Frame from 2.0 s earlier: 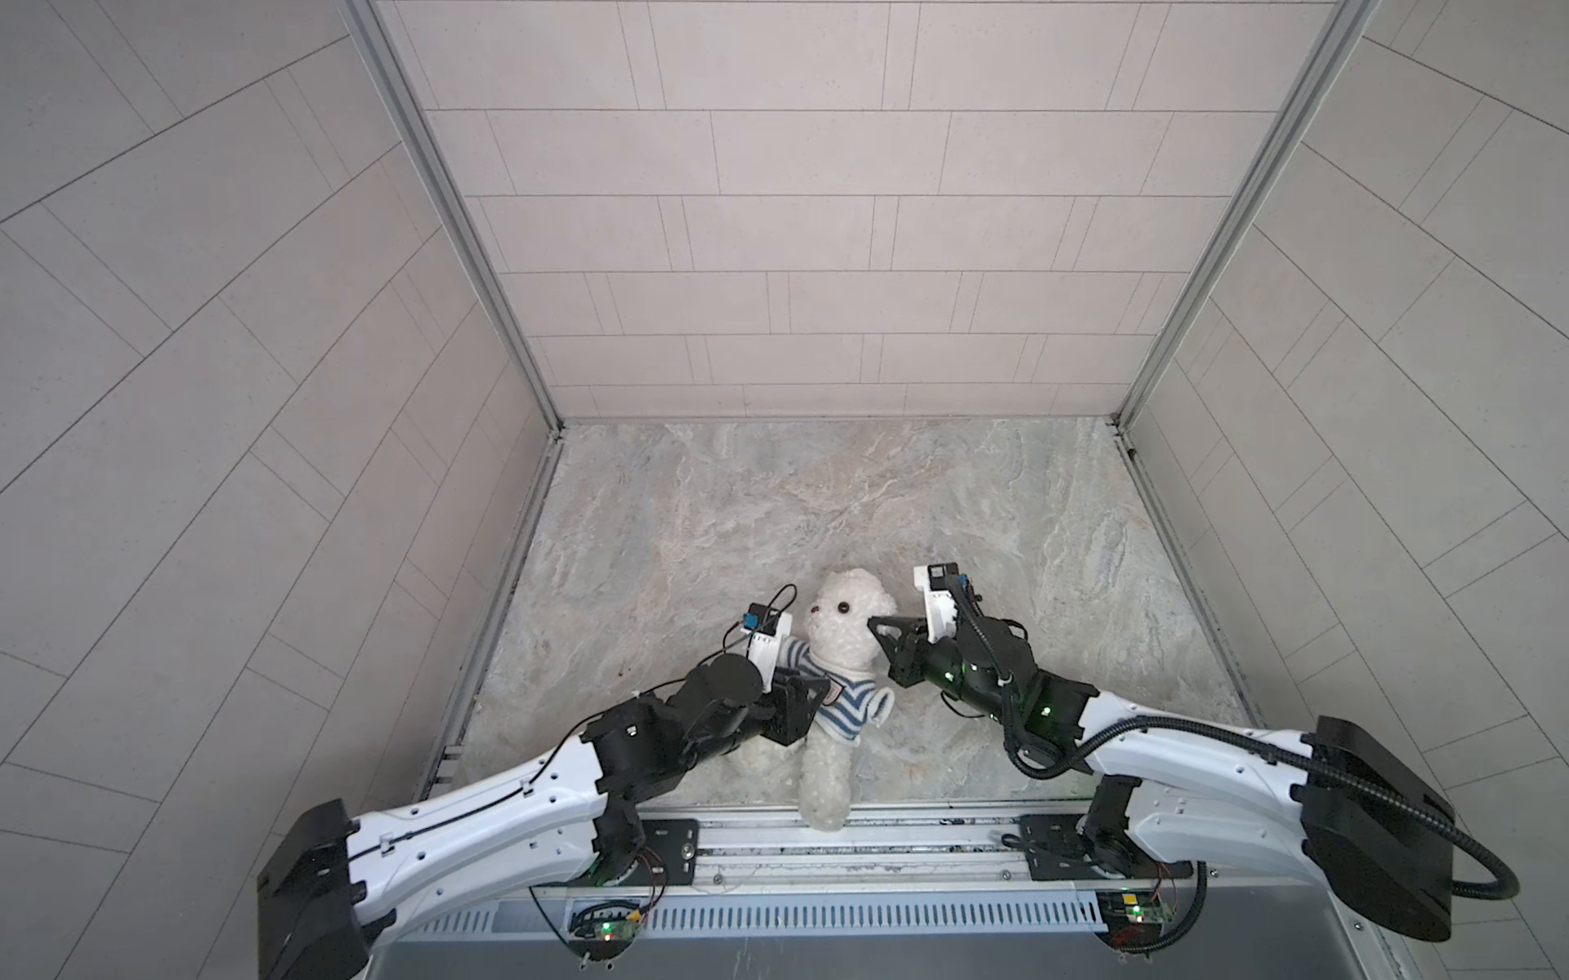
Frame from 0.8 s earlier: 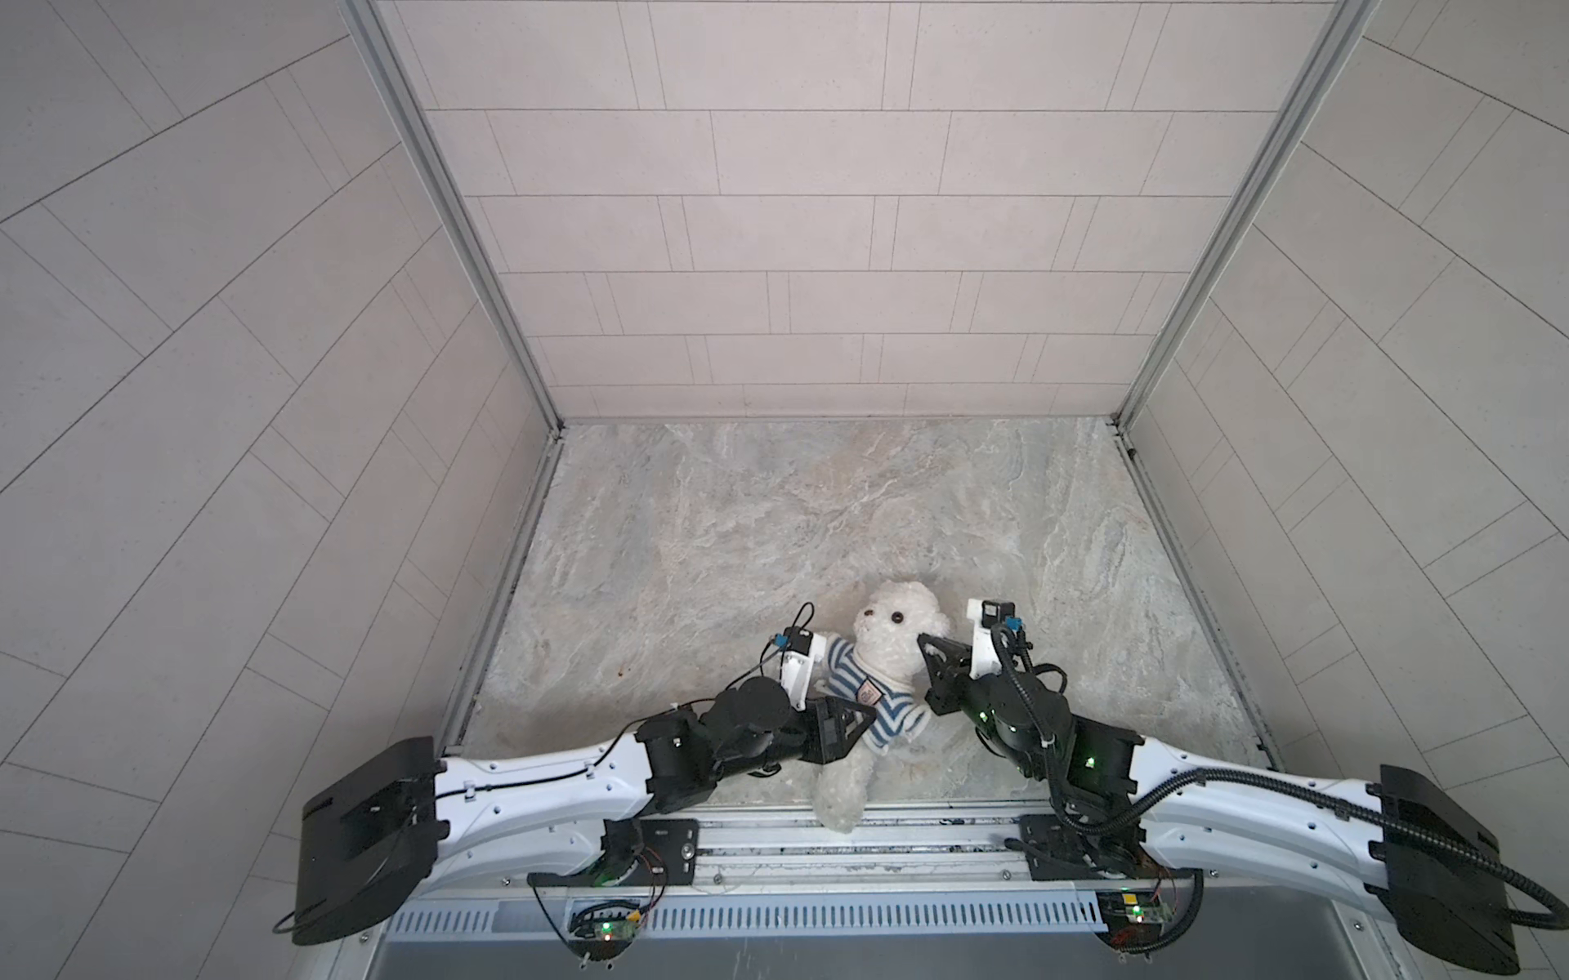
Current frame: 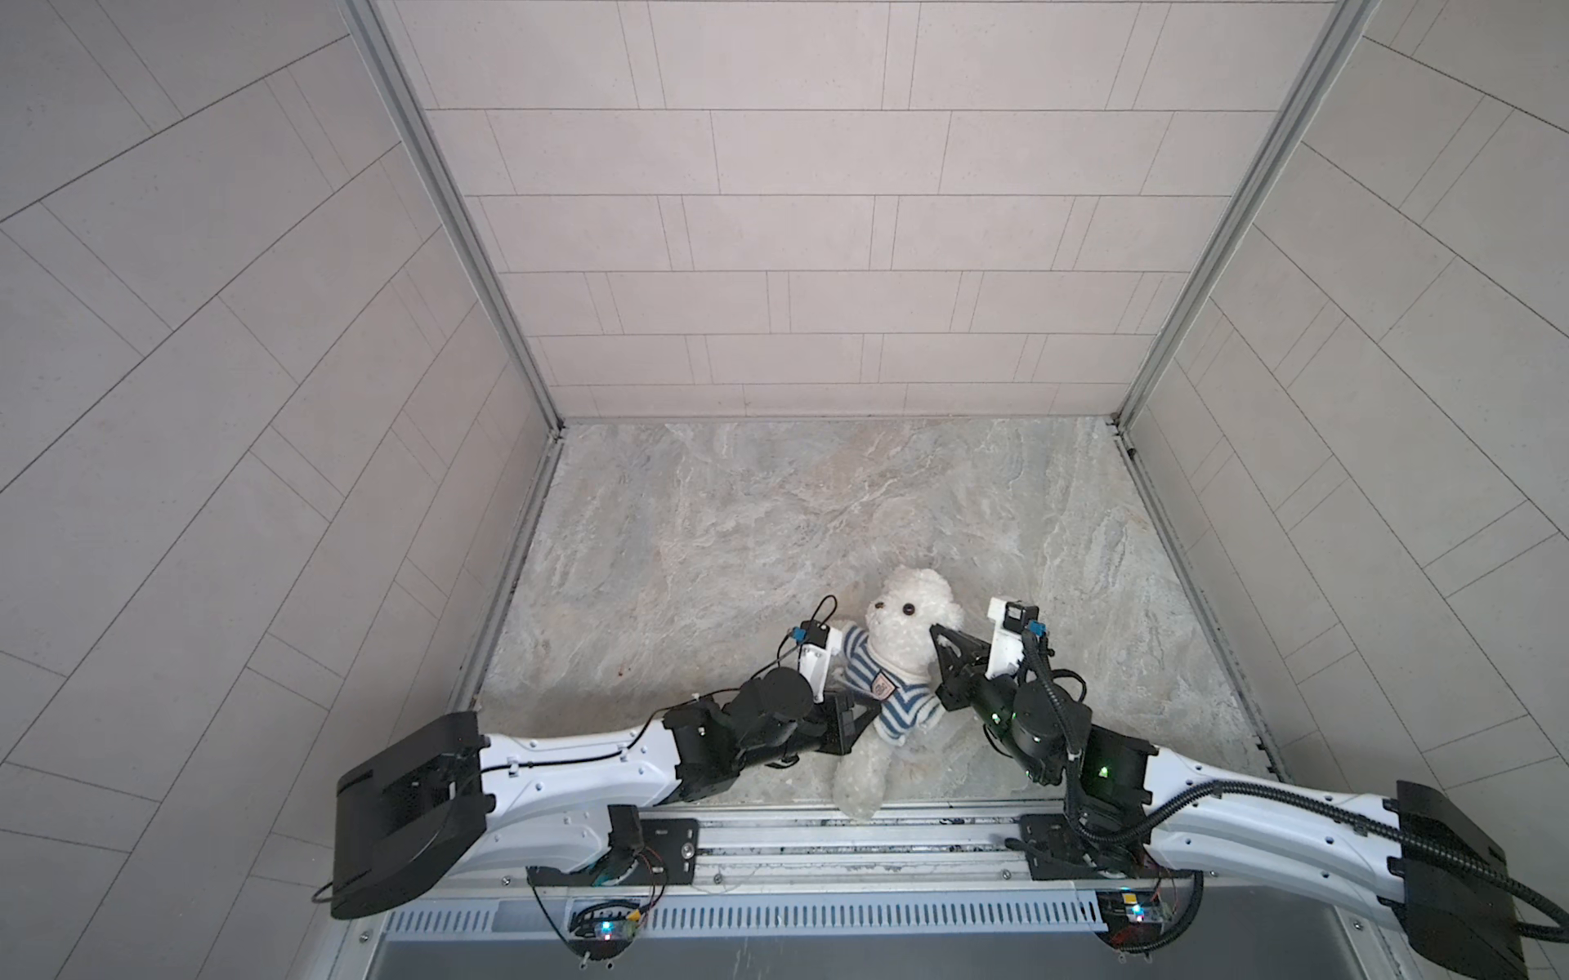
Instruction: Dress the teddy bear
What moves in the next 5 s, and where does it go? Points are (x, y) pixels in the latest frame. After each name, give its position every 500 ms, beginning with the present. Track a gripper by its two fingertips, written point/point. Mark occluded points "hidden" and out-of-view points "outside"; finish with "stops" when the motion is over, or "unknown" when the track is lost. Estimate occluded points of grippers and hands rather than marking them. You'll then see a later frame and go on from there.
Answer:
white teddy bear: (890, 679) (892, 657) (894, 657) (895, 655) (915, 648) (927, 634) (931, 630) (932, 628) (926, 623) (918, 624) (907, 627)
blue and white striped sweater: (887, 686) (875, 679) (869, 681) (880, 687) (904, 673) (912, 661) (914, 657) (916, 653) (893, 646) (872, 645) (871, 653)
left gripper: (880, 701)/(880, 708) (838, 679)/(838, 684) (830, 687)/(830, 692) (860, 667)/(860, 674) (875, 690)/(875, 697) (895, 712)/(897, 719) (907, 692)/(907, 700) (906, 677)/(906, 684) (867, 660)/(867, 665) (840, 648)/(840, 654) (845, 657)/(845, 664)
right gripper: (934, 625)/(929, 630) (941, 627)/(937, 632) (943, 633)/(938, 638) (938, 631)/(933, 636) (961, 617)/(957, 622) (973, 604)/(968, 609) (973, 601)/(968, 606) (975, 600)/(970, 605) (970, 608)/(965, 613) (960, 612)/(955, 617) (947, 612)/(942, 617)

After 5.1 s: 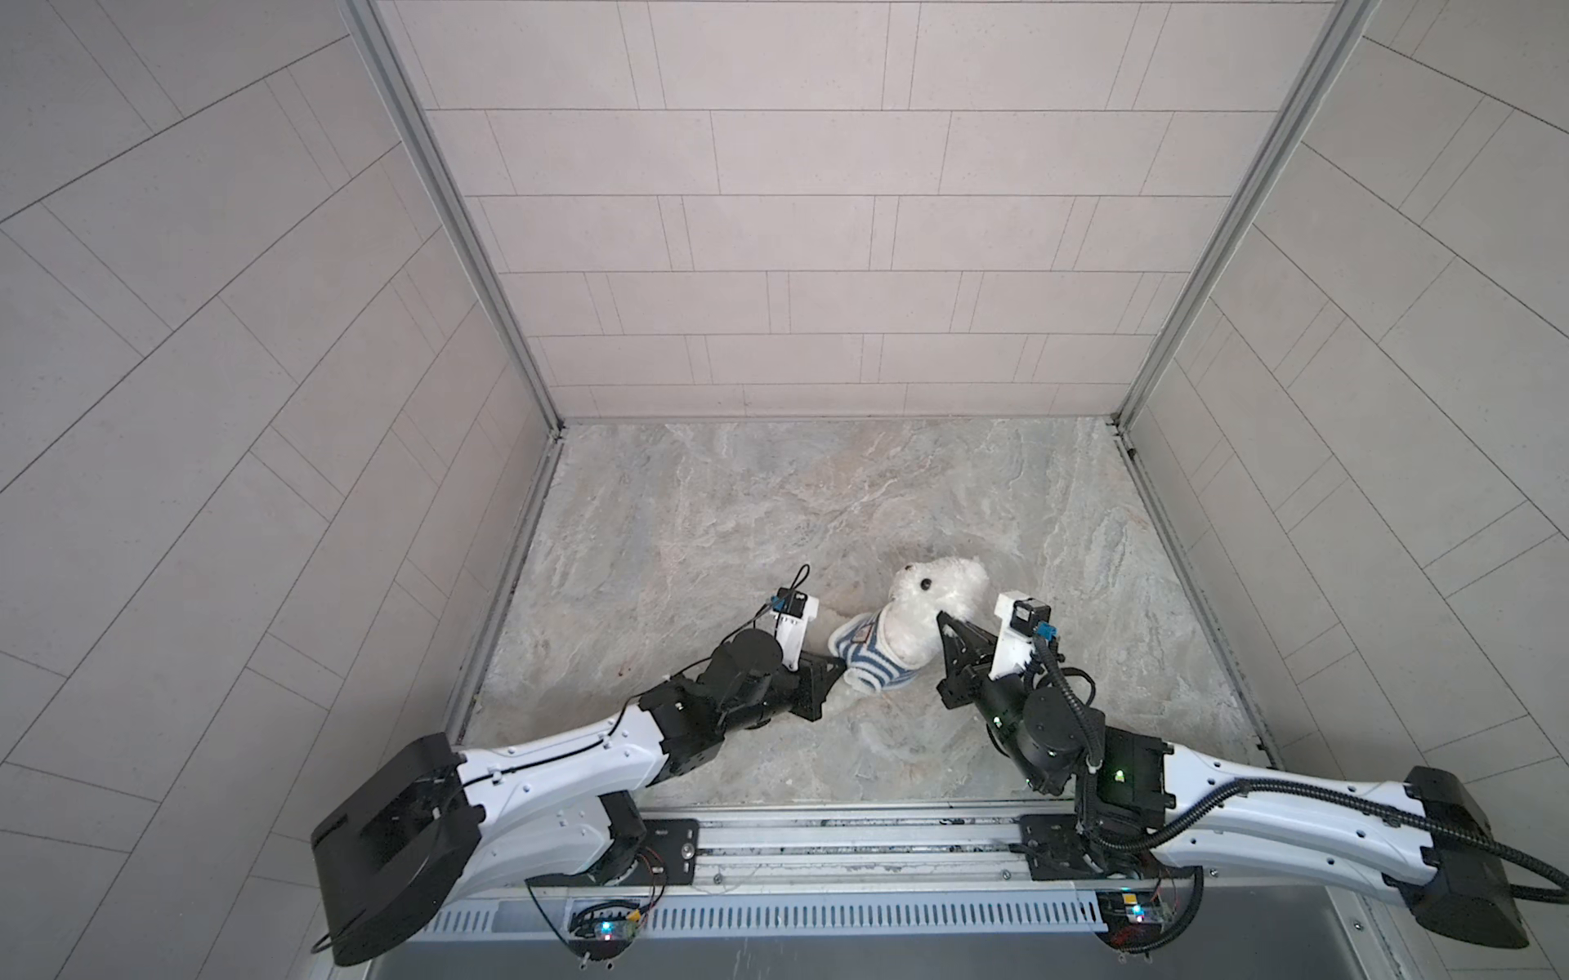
white teddy bear: (905, 627) (910, 639) (912, 639) (892, 605) (880, 652) (878, 644) (878, 637) (878, 642) (851, 620) stops
blue and white striped sweater: (870, 654) (897, 671) (892, 674) (900, 657) (897, 701) (897, 696) (895, 691) (892, 688) (863, 657) (851, 658) (854, 665)
left gripper: (846, 659)/(846, 666) (843, 688)/(848, 696) (841, 703)/(865, 728) (797, 637)/(843, 693) (797, 612)/(833, 676) (819, 627)/(846, 708) (821, 617)/(865, 691) (829, 644)/(848, 661) (816, 632)/(829, 639) (802, 630)/(814, 638) (804, 633)/(816, 642)
right gripper: (944, 612)/(939, 617) (956, 608)/(951, 612) (946, 608)/(941, 612) (917, 571)/(914, 576) (927, 605)/(919, 615) (929, 595)/(919, 605) (917, 581)/(910, 590) (927, 578)/(917, 588) (959, 573)/(951, 617) (984, 626)/(980, 637) (957, 649)/(954, 661)

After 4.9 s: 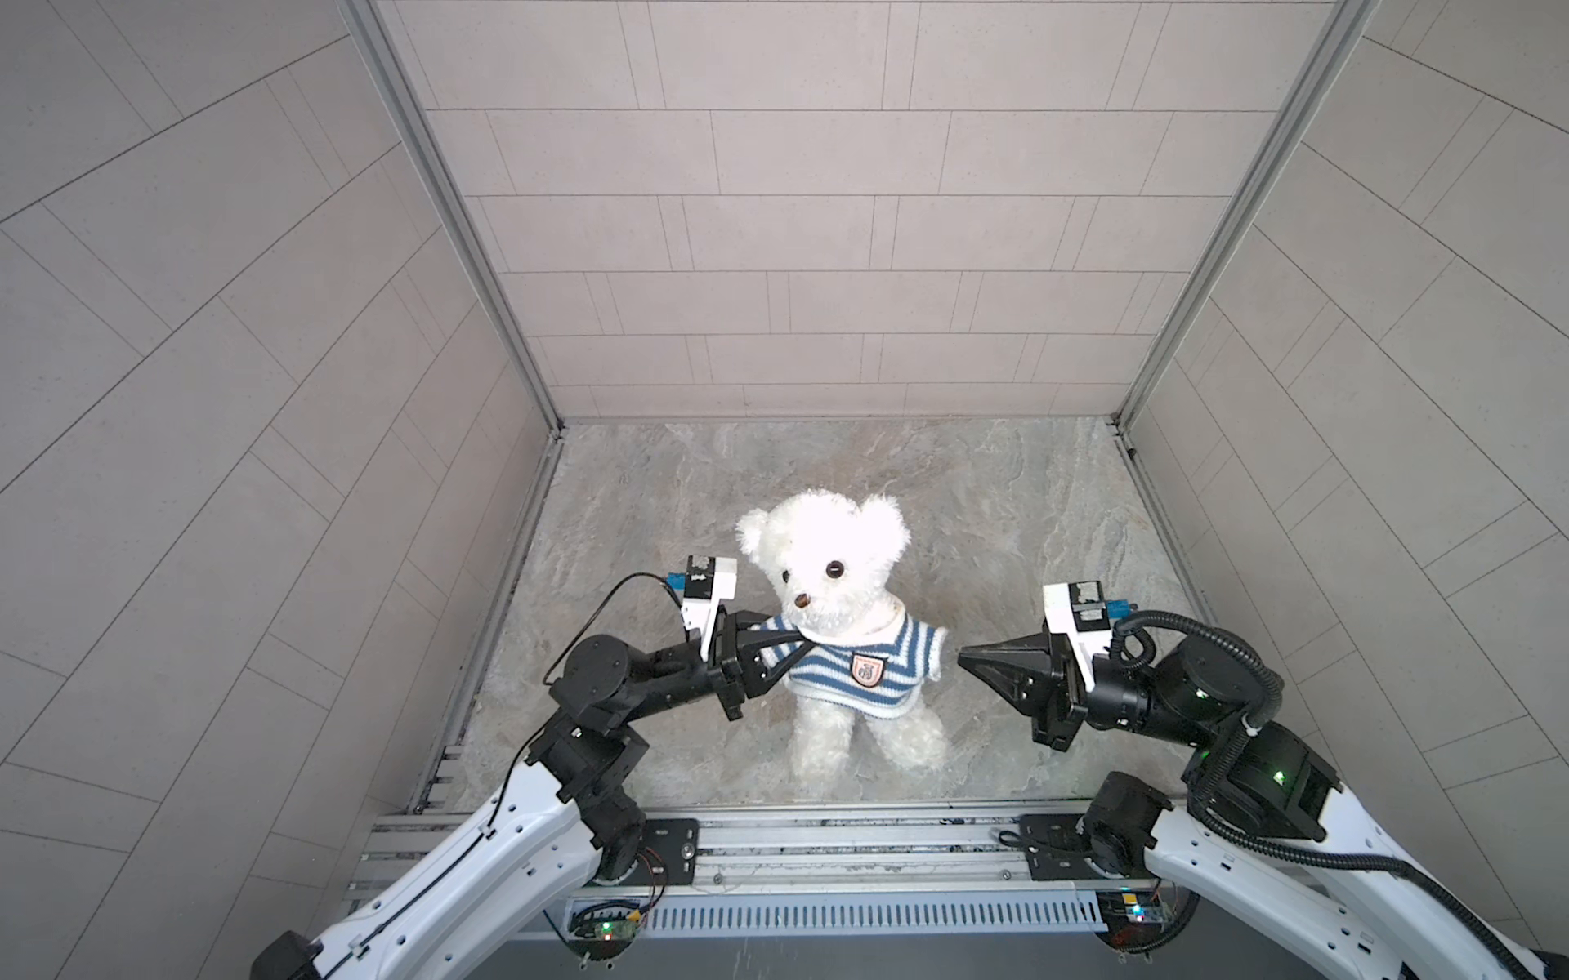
right gripper: (961, 649)/(959, 659) (941, 649)/(937, 666) (932, 648)/(924, 676) (922, 647)/(912, 686) (913, 640)/(903, 677) (903, 633)/(894, 668) (900, 628)/(890, 660) (906, 628)/(898, 653) (909, 636)/(904, 650) (913, 645)/(910, 658) (898, 649)/(888, 674)

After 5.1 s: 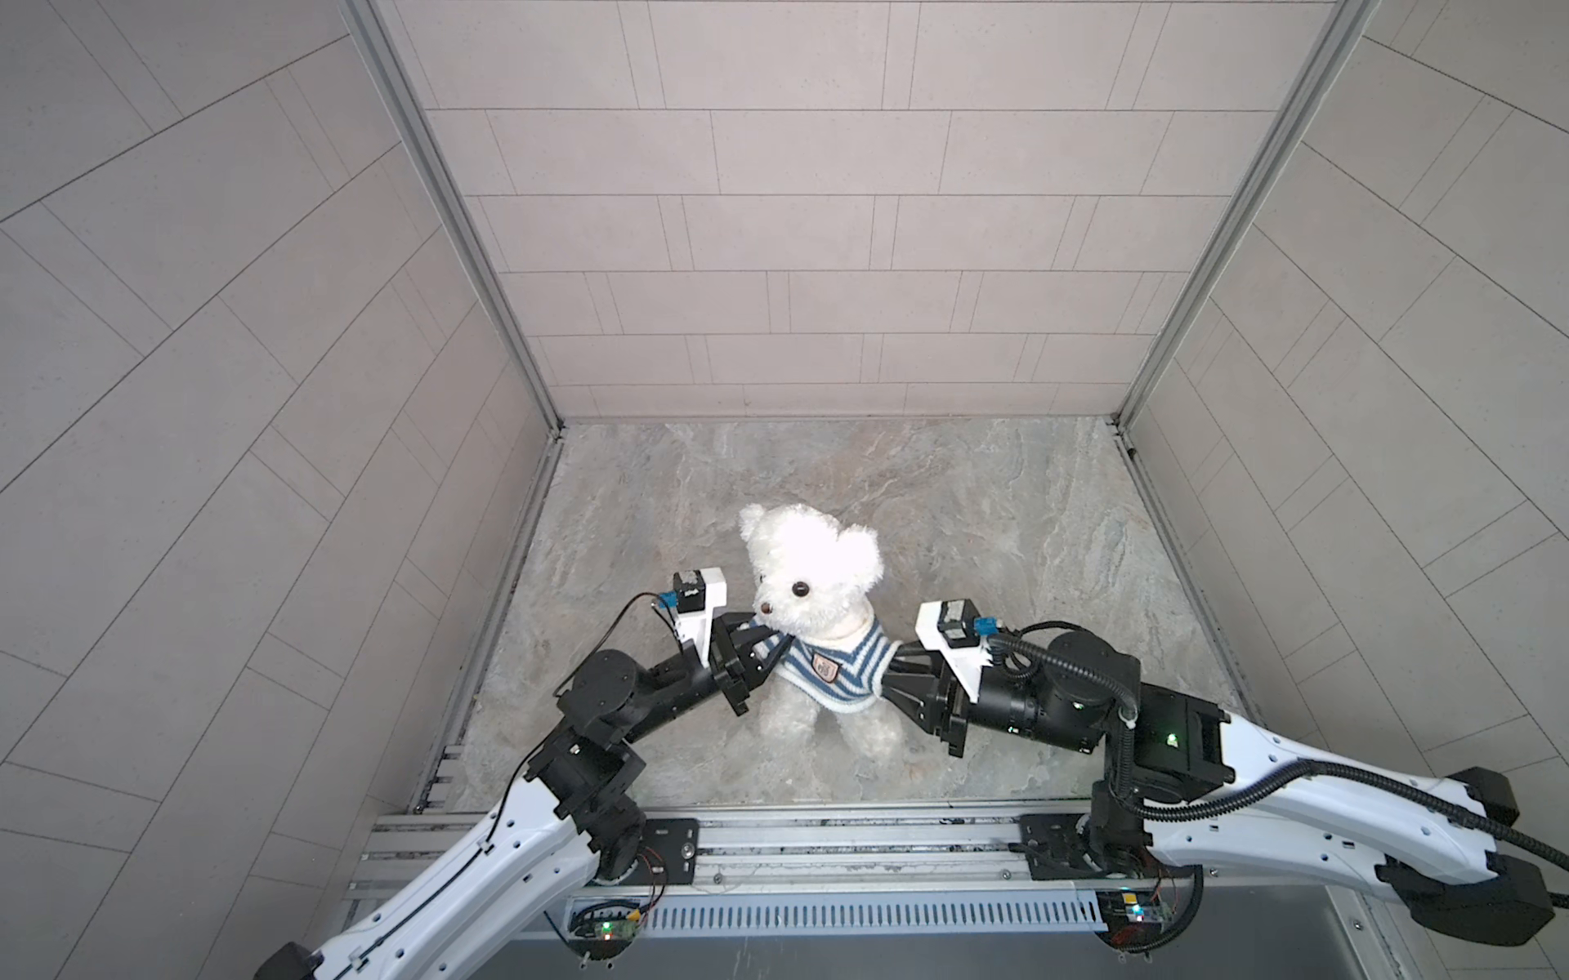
white teddy bear: (821, 622) (821, 622) (821, 622) (820, 623) (816, 627) (817, 625) (819, 628) (821, 632) (829, 629) (877, 614) (866, 603)
blue and white striped sweater: (831, 664) (835, 660) (832, 661) (828, 666) (826, 674) (823, 676) (830, 675) (835, 672) (842, 666) (885, 630) (871, 618)
left gripper: (782, 630)/(794, 637) (784, 634)/(796, 641) (782, 633)/(794, 642) (778, 634)/(791, 644) (770, 642)/(784, 652) (771, 642)/(786, 653) (775, 641)/(792, 655) (776, 640)/(790, 650) (768, 637)/(787, 651) (758, 612)/(801, 647) (835, 640)/(854, 658)
right gripper: (892, 649)/(880, 679) (907, 633)/(898, 654) (901, 632)/(889, 657) (892, 637)/(879, 668) (892, 652)/(883, 676) (885, 649)/(875, 684) (895, 648)/(886, 666) (903, 656)/(898, 667) (898, 655)/(893, 665) (900, 624)/(895, 632) (891, 613)/(886, 620)

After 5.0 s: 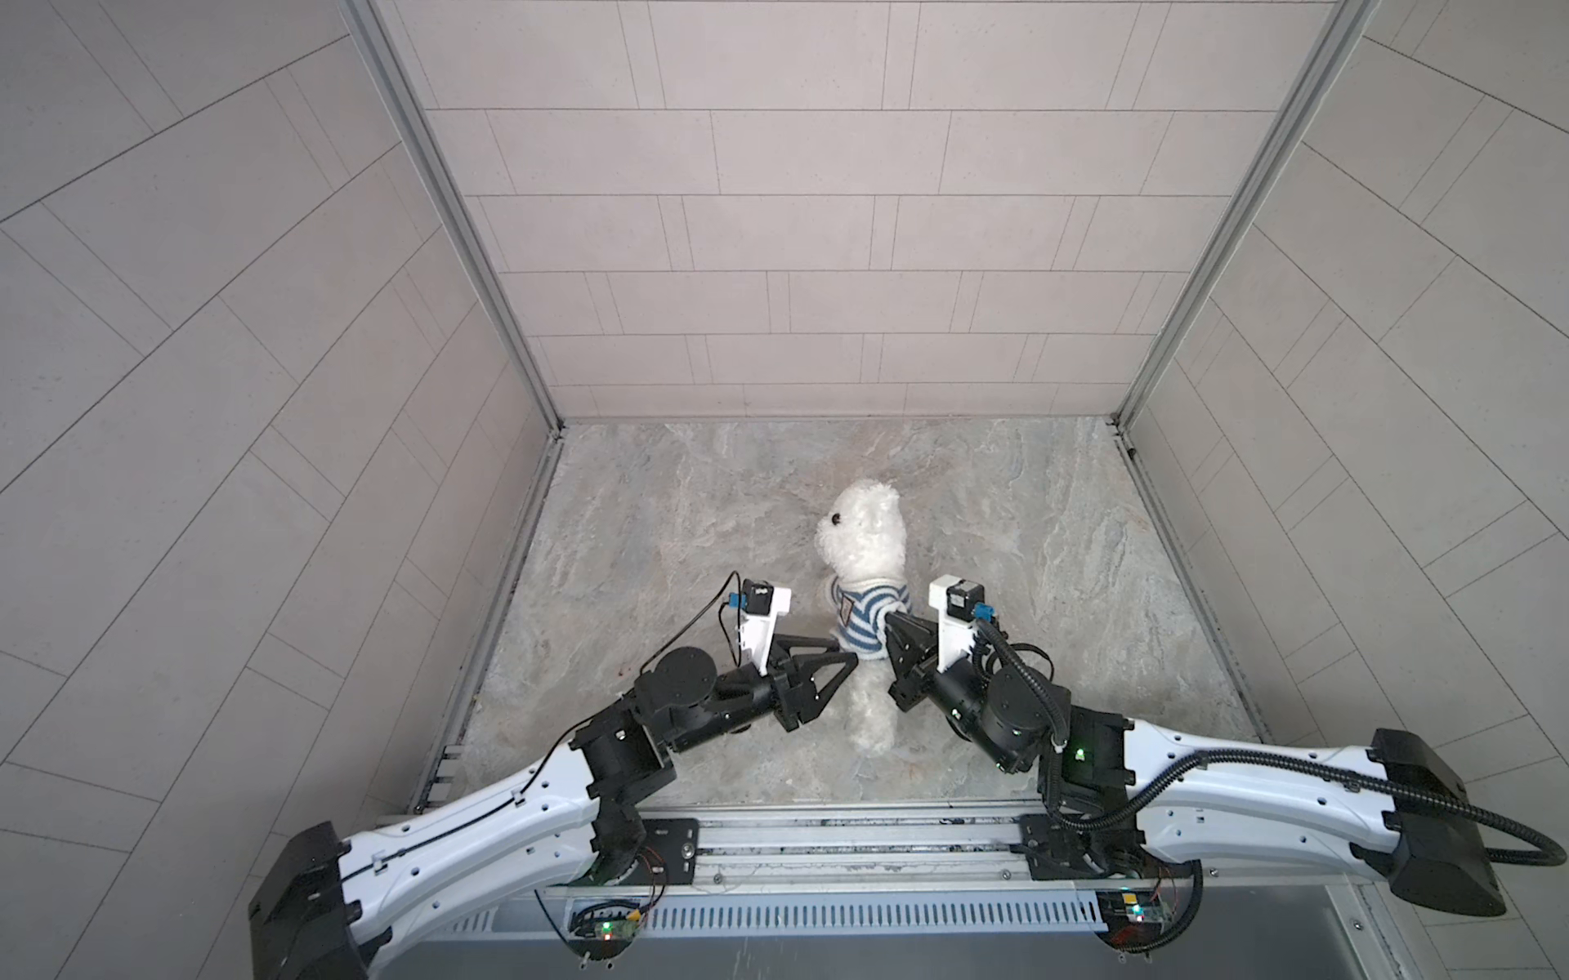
white teddy bear: (865, 603) (860, 604) (851, 610) (853, 623) (854, 635) (862, 638) (890, 617) (895, 616) (893, 615) (880, 620) (855, 630)
blue and white striped sweater: (870, 617) (865, 616) (853, 620) (839, 633) (836, 646) (852, 653) (874, 630) (880, 628) (882, 626) (875, 627) (856, 631)
left gripper: (841, 642)/(858, 659) (845, 631)/(851, 640) (815, 617)/(817, 625) (788, 608)/(788, 615) (790, 617)/(790, 624) (815, 647)/(817, 658) (805, 649)/(822, 679) (840, 644)/(852, 666) (870, 637)/(875, 648) (870, 627)/(872, 634) (853, 615)/(856, 621)
right gripper: (890, 612)/(885, 620) (882, 612)/(877, 620) (870, 621)/(865, 630) (859, 638)/(852, 644) (854, 653)/(849, 660) (858, 646)/(853, 653) (892, 627)/(887, 635) (891, 625)/(887, 633) (890, 623)/(885, 630) (891, 625)/(882, 637) (896, 637)/(880, 660)

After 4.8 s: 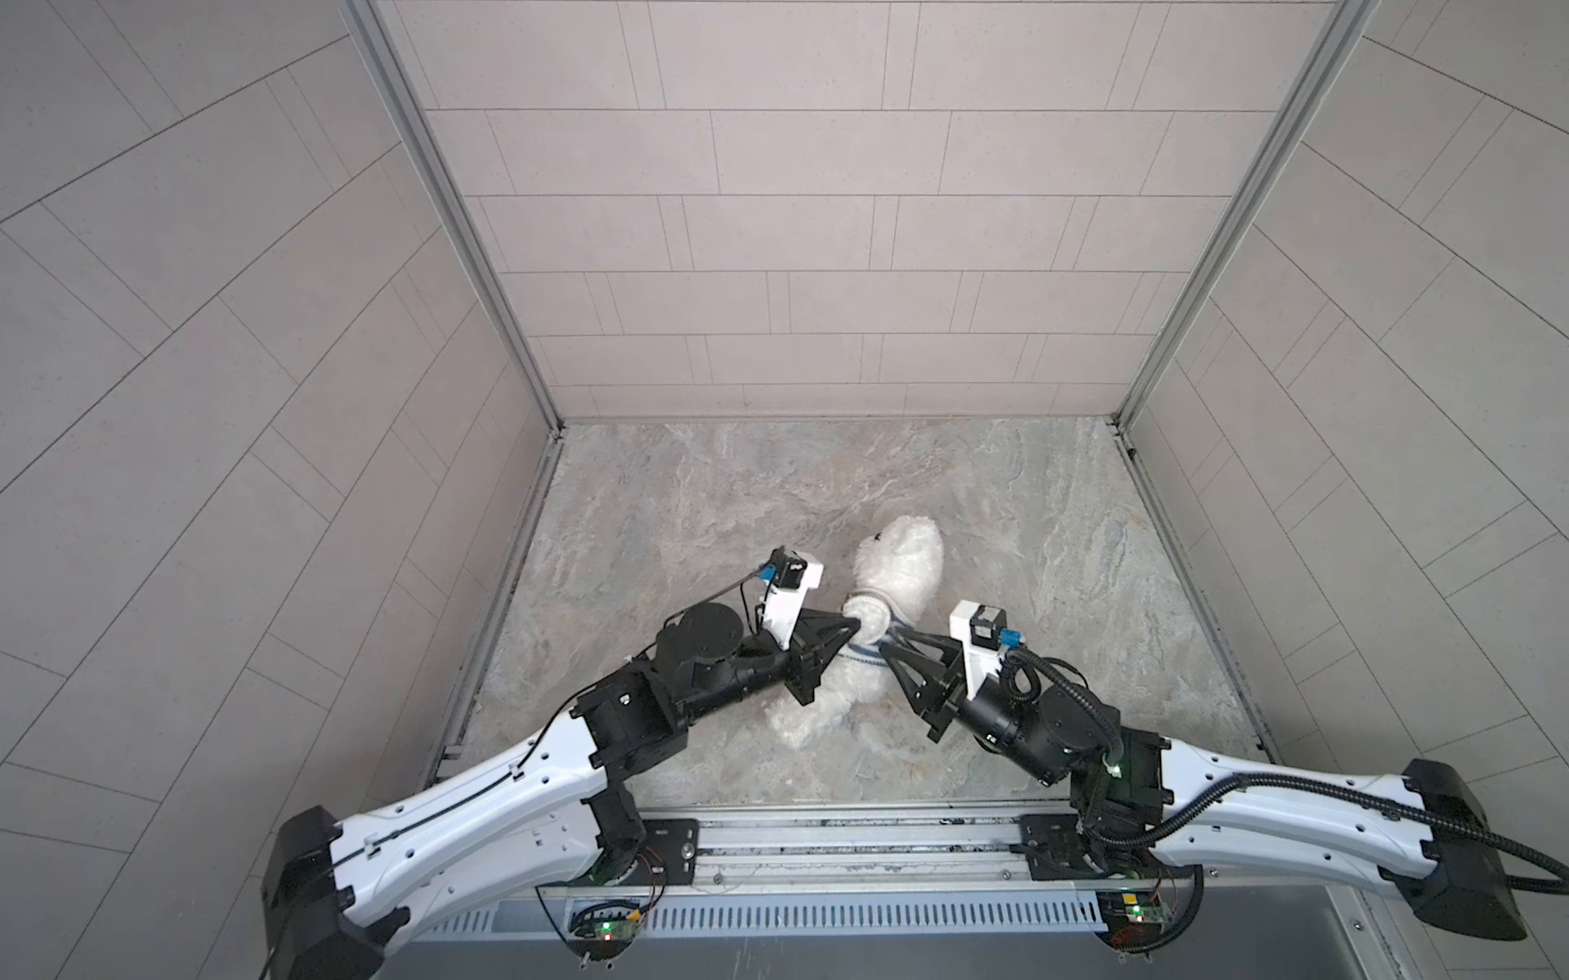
white teddy bear: (865, 625) (843, 637) (847, 649) (848, 652) (844, 652) (838, 652) (832, 652) (821, 666) stops
blue and white striped sweater: (865, 630) (846, 632) (854, 646) (856, 649) (850, 649) (845, 649) (841, 649) (831, 654) (836, 657) stops
left gripper: (858, 617)/(860, 625) (848, 612)/(851, 617) (860, 629)/(863, 636) (861, 634)/(863, 639) (851, 623)/(853, 630) (843, 624)/(846, 631) (837, 629)/(840, 636) (831, 632)/(833, 639) (831, 642)/(833, 649) stops
right gripper: (892, 627)/(878, 644) (900, 649)/(883, 679) (892, 657)/(879, 683) (894, 667)/(885, 680) (903, 675)/(897, 683) (903, 679)/(896, 692) (901, 684)/(892, 702) (910, 679)/(900, 701) (885, 684)/(873, 706) stops

